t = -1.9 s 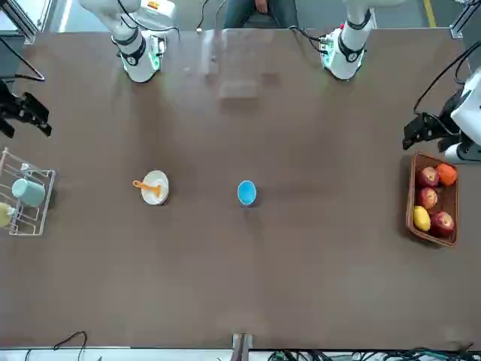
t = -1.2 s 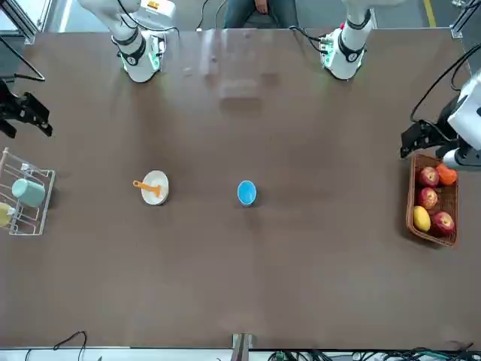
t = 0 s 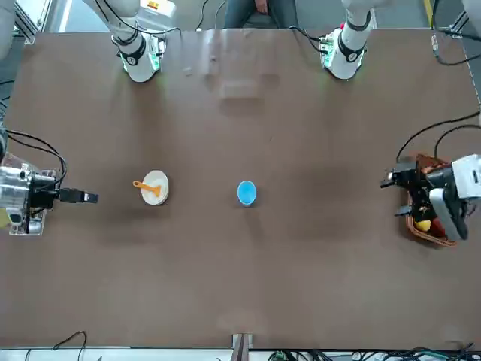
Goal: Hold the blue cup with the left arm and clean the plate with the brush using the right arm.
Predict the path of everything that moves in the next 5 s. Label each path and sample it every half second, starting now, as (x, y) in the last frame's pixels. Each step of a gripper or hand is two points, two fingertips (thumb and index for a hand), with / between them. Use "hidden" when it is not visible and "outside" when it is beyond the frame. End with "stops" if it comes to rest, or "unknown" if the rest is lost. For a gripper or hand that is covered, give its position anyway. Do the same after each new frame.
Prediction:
left gripper: (98, 199)/(96, 197) (113, 194)/(110, 198) (119, 181)/(116, 189) (127, 180)/(122, 190) (132, 177)/(127, 188) (138, 175)/(132, 185) (144, 176)/(137, 186) stops
right gripper: (380, 186)/(395, 214) (354, 187)/(360, 220) (326, 189)/(326, 223) (305, 185)/(304, 218) (287, 181)/(284, 212) (274, 179)/(271, 208) (265, 182)/(263, 210) (261, 184)/(259, 212) (258, 182)/(255, 210) (256, 182)/(253, 210) (253, 183)/(250, 211)

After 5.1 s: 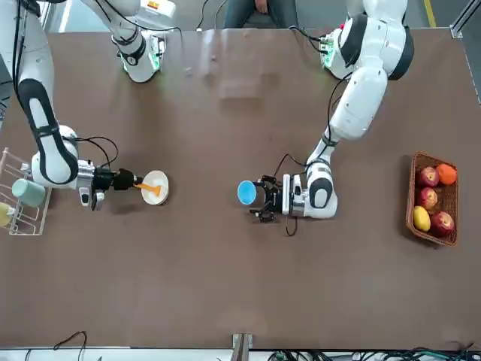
orange brush: (150, 188) (150, 188) (150, 188) (150, 188) (150, 188) (149, 188) (147, 187) (144, 185) (138, 179) (147, 177) (172, 180)
left gripper: (143, 180)/(138, 185) (143, 180)/(138, 185) (143, 180)/(138, 185) (143, 181)/(139, 185) (142, 181)/(139, 185) (142, 181)/(139, 185) (139, 180)/(137, 184) (136, 177)/(134, 181) (130, 171)/(128, 175) (138, 168)/(136, 172) (163, 167)/(161, 171)
right gripper: (253, 183)/(250, 211) (250, 184)/(247, 213) (248, 183)/(245, 211) (246, 185)/(243, 210) (245, 186)/(241, 209) stops

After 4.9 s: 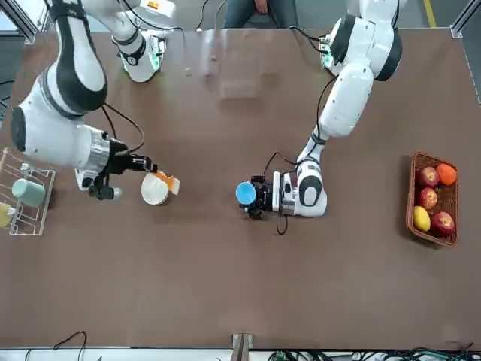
orange brush: (166, 180) (195, 180) (225, 173) (236, 178) (239, 184) (241, 187) (243, 187) (244, 187) (245, 187) (248, 189) (247, 193)
left gripper: (157, 168)/(155, 171) (188, 165)/(185, 169) (220, 159)/(217, 162) (232, 165)/(228, 167) (237, 172)/(233, 174) (239, 175)/(236, 177) (241, 175)/(237, 177) (243, 175)/(239, 177) (244, 175)/(240, 176) (248, 178)/(244, 179) (247, 183)/(243, 185)

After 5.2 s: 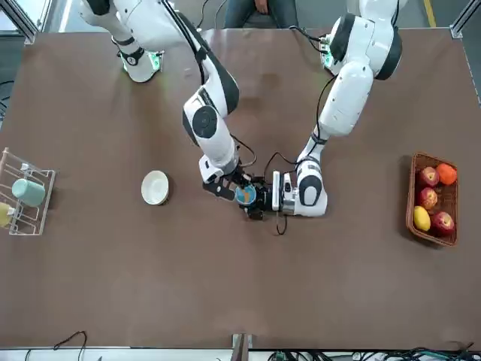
orange brush: (246, 194) (246, 193) (247, 193) (247, 192) (247, 192) (245, 196) (244, 194) (243, 193) (230, 185) (215, 176) (176, 179)
left gripper: (244, 186)/(240, 188) (246, 185)/(242, 187) (247, 184)/(244, 185) (249, 183)/(245, 183) (248, 184)/(244, 185) (243, 190)/(240, 192) (243, 190)/(239, 192) (243, 190)/(239, 192) (230, 183)/(226, 186) (213, 175)/(210, 178) (171, 179)/(169, 183)
hand on the left: (266, 11)/(263, 13) (266, 10)/(263, 13) (267, 10)/(264, 12) (267, 9)/(264, 12) (264, 5)/(263, 10) (245, 2)/(241, 11) (245, 2)/(240, 13) stops

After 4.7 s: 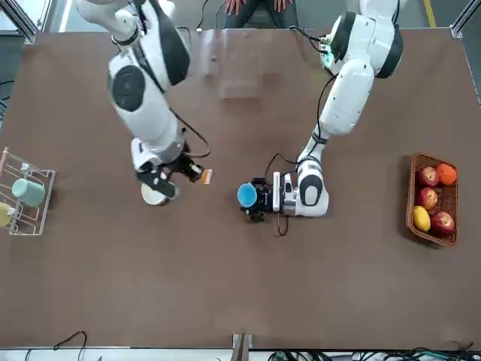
orange brush: (202, 175) (158, 182) (136, 199) (139, 202) (143, 198) (146, 189) (142, 184) (144, 185) (146, 185) (149, 185) (154, 187)
left gripper: (199, 174)/(196, 178) (153, 182)/(150, 187) (129, 201)/(127, 205) (132, 204)/(131, 207) (135, 199)/(135, 203) (137, 190)/(136, 194) (133, 185)/(133, 189) (135, 184)/(134, 188) (137, 184)/(136, 188) (141, 183)/(140, 188) (146, 184)/(144, 189)
right gripper: (243, 190)/(240, 209) (245, 186)/(241, 212) (247, 184)/(243, 211) (250, 184)/(247, 212) (252, 185)/(250, 212) (256, 186)/(255, 213) (269, 185)/(269, 213) (296, 181)/(296, 211) (323, 176)/(323, 210) (349, 173)/(352, 208) (359, 170)/(367, 206)

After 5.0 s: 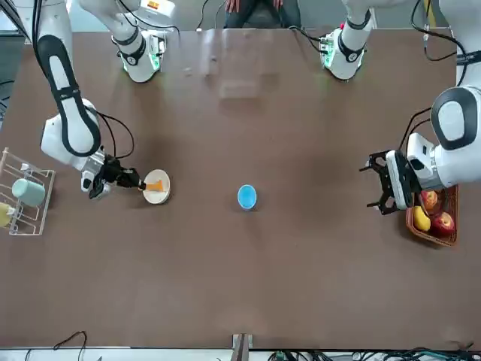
left gripper: (146, 184)/(144, 189) (145, 184)/(144, 189) (146, 184)/(142, 189) (146, 184)/(141, 189) (144, 184)/(137, 190) (139, 184)/(131, 190) (135, 184)/(125, 190) (110, 169)/(93, 175) (83, 152)/(58, 157) (65, 140)/(36, 145) (51, 131)/(19, 135)
right gripper: (359, 170)/(367, 206) (371, 170)/(388, 201) (385, 169)/(411, 188) (396, 165)/(426, 174) (400, 160)/(432, 165) (402, 156)/(435, 158) (405, 151)/(439, 152) (403, 148)/(439, 148) (401, 147)/(437, 147) (398, 150)/(433, 150) (400, 150)/(434, 150)
hand on the left: (242, 2)/(238, 12) (252, 15)/(248, 23) outside outside outside outside outside outside outside outside outside
hand on the right: (271, 0)/(275, 8) (281, 4)/(282, 10) outside outside outside outside outside outside outside outside outside

